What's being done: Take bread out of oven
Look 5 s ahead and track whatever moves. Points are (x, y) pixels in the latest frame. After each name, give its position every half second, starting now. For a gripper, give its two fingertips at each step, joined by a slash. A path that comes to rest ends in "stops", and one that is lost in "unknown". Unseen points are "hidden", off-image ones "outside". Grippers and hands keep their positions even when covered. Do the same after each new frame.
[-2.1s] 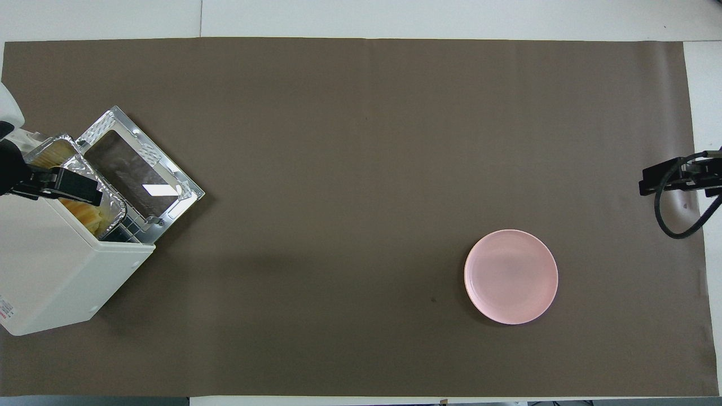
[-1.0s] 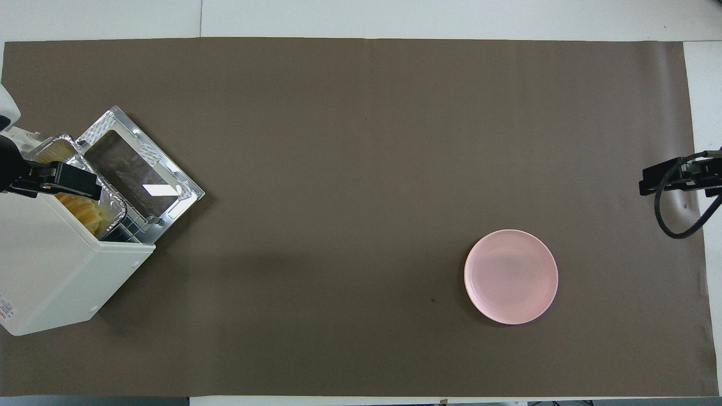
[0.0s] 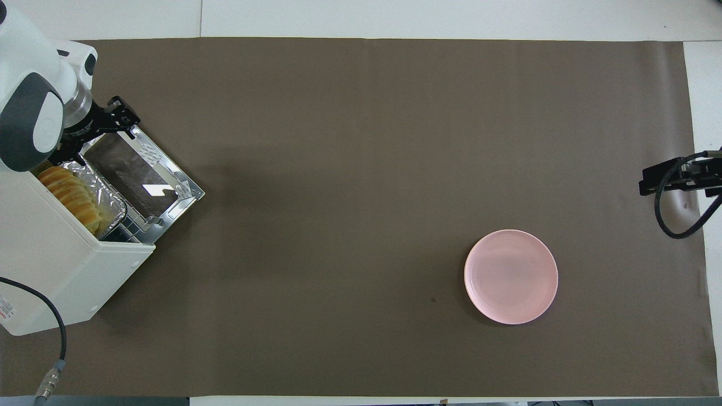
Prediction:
aluminium foil tray: (71, 189) (71, 189) (72, 190) (77, 189) (89, 182) (127, 176) (197, 171) (247, 174) (312, 188) (366, 203) (379, 210)
golden ridged bread roll: (69, 197) (69, 197) (69, 197) (74, 194) (87, 183) (125, 171) (197, 167) (231, 167) hidden hidden (374, 208)
robot's left gripper: (126, 134)/(80, 159) (129, 156)/(89, 182) (125, 158)/(91, 181) (122, 168)/(101, 182) (106, 173)/(106, 173) (166, 143)/(165, 143) (228, 138)/(228, 138) (274, 137)/(273, 137) (336, 165)/(335, 166) (391, 194)/(391, 194) (406, 212)/(406, 212)

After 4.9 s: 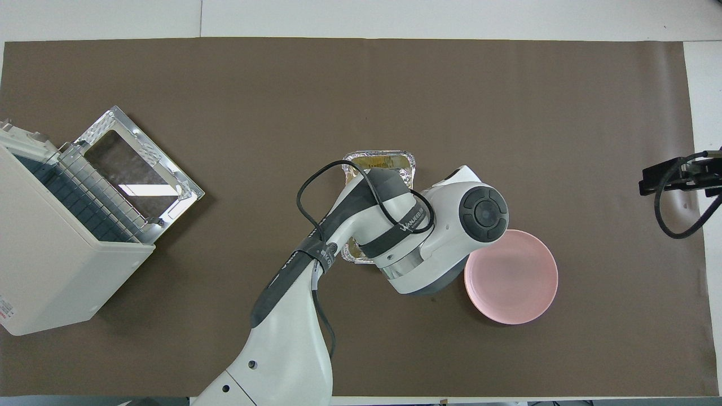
aluminium foil tray: (378, 208) (383, 217) (385, 220) (385, 220) (385, 220) (385, 220) (385, 220) (387, 219) (410, 189) (477, 177) (515, 178)
golden ridged bread roll: (373, 205) (376, 216) (377, 219) (377, 219) (377, 219) (377, 219) (377, 219) (379, 217) (404, 185) (469, 175) (503, 176)
robot's left gripper: (405, 211)/(405, 211) (409, 222)/(409, 222) (418, 199)/(396, 202) (364, 136)/(318, 151) (187, 125)/(128, 131) (128, 155)/(67, 160) (98, 193)/(35, 197) (113, 198)/(50, 200) stops
robot's right gripper: (706, 189)/(644, 188) (708, 189)/(646, 188) (685, 185)/(624, 186) (606, 184)/(551, 191) (492, 196)/(445, 202) (445, 211)/(403, 211) (434, 223)/(397, 220) (416, 227)/(407, 226) (429, 202)/(428, 202) (523, 178)/(523, 178) (536, 189)/(536, 189)

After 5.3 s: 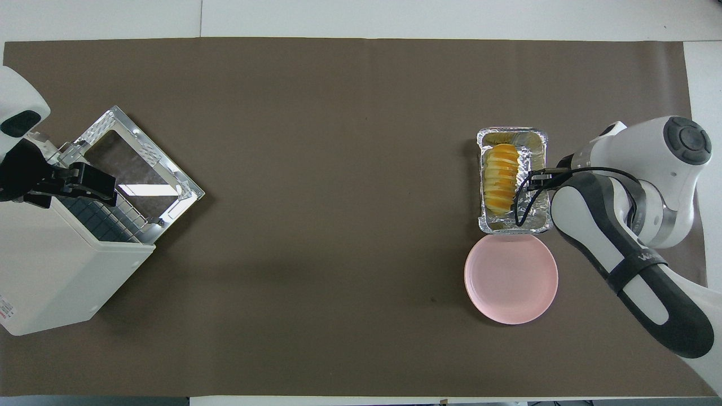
golden ridged bread roll: (500, 179) (501, 179) (502, 179) (503, 180) (506, 179) (529, 183) (547, 233) (540, 287) (519, 281) (509, 272) (511, 272)
robot's right gripper: (540, 187)/(529, 186) (548, 171)/(508, 173) (533, 180)/(495, 181) (526, 186)/(495, 186) (512, 187)/(504, 187) (528, 182)/(524, 182) (561, 247)/(557, 247) (547, 304)/(543, 304) (522, 288)/(519, 288) (513, 281)/(509, 281) (555, 254)/(518, 255)

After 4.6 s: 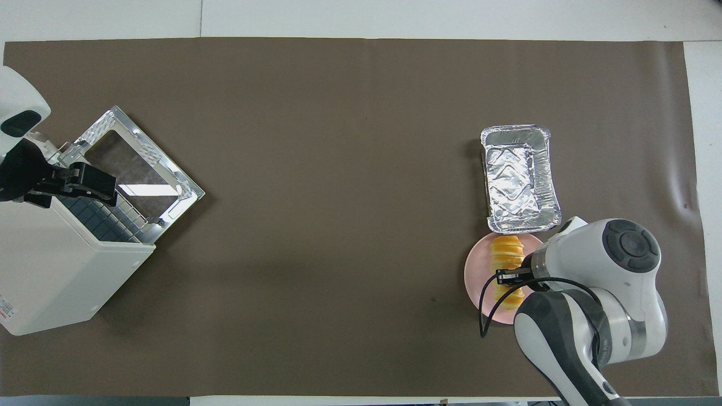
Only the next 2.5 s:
robot's right gripper: (514, 280)/(508, 281) (566, 249)/(523, 250) (662, 214)/(606, 207) outside/(655, 191) (715, 195)/(649, 192) (715, 204)/(649, 202)

